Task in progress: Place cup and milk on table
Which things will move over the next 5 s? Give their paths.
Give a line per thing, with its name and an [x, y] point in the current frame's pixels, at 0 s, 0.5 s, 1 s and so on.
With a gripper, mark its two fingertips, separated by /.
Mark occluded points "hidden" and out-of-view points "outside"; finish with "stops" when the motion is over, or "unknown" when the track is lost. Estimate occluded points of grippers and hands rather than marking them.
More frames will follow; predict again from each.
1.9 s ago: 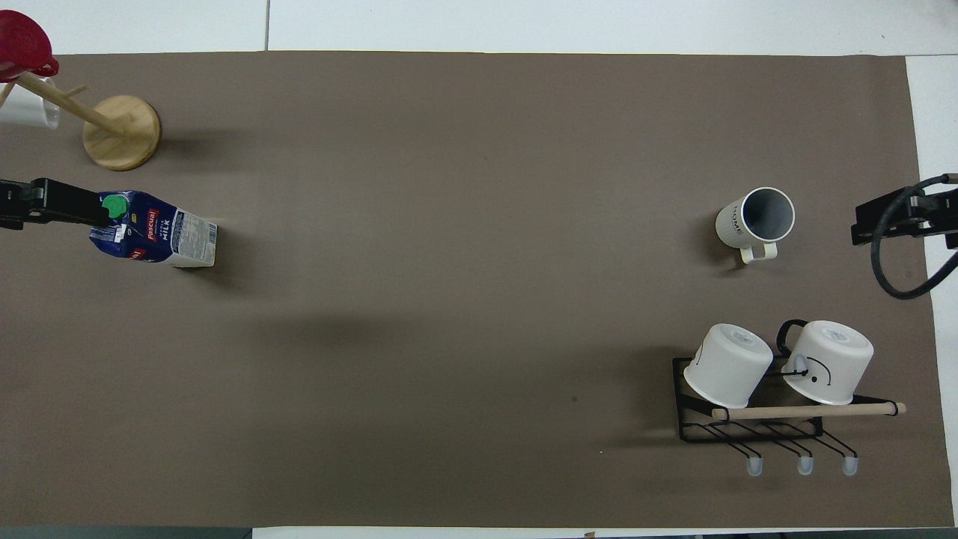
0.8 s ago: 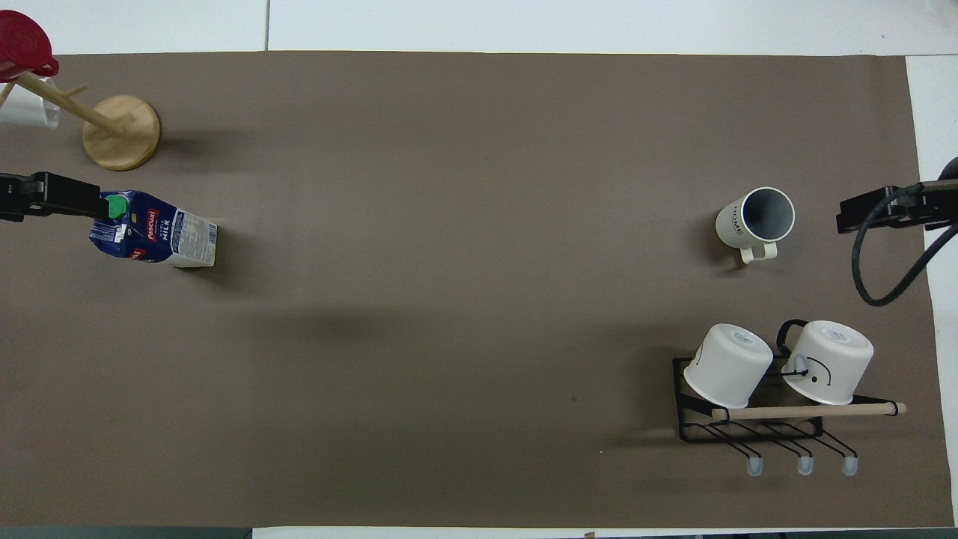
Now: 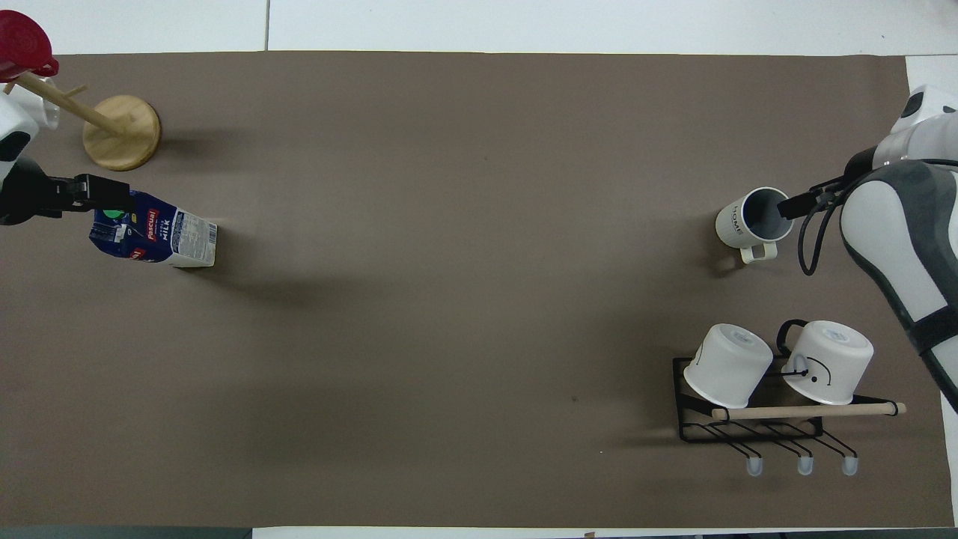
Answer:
blue milk carton: [154, 231] [154, 231] [154, 231] [154, 230] [155, 227] [145, 213] [149, 202] [237, 201] [368, 212] [418, 218] [437, 229]
white cup with gray interior: [756, 222] [756, 222] [756, 221] [744, 218] [657, 200] [556, 220] [527, 232] [517, 239] stops
robot's left gripper: [126, 202]/[56, 208] [147, 209]/[83, 215] [152, 211]/[89, 218] [149, 210]/[87, 217] [144, 212]/[114, 215] [111, 193]/[81, 196] [98, 184]/[66, 187] [226, 182]/[195, 186] [369, 194]/[341, 198] [419, 197]/[391, 202] [442, 212]/[414, 216]
robot's right gripper: [836, 189]/[783, 209] [819, 201]/[769, 225] [794, 214]/[768, 225] [778, 208]/[776, 209] [684, 195]/[681, 196] [558, 223]/[555, 223] [541, 228]/[538, 228] [542, 235]/[540, 235] [546, 233]/[535, 235] [653, 193]/[593, 193] [782, 229]/[706, 220]

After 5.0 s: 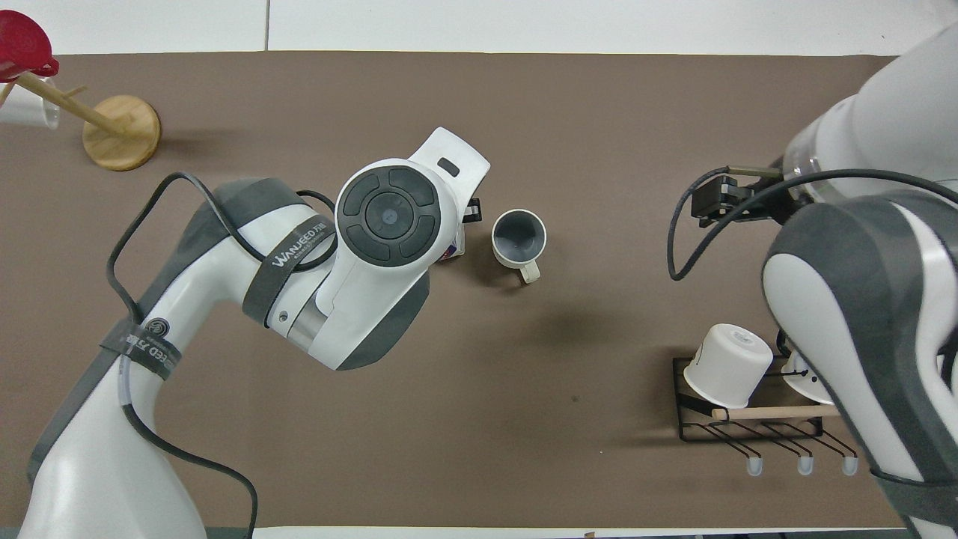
robot's left gripper: [441, 212]/[414, 216] [459, 222]/[431, 228] [466, 225]/[428, 233] [465, 208]/[400, 223] [345, 194]/[271, 205] [218, 192]/[143, 196] [139, 197]/[58, 202] [145, 203]/[65, 205] stops
robot's right gripper: [781, 228]/[705, 219] [901, 276]/[822, 269] outside/[893, 259] outside/[881, 240] [951, 242]/[862, 239] stops

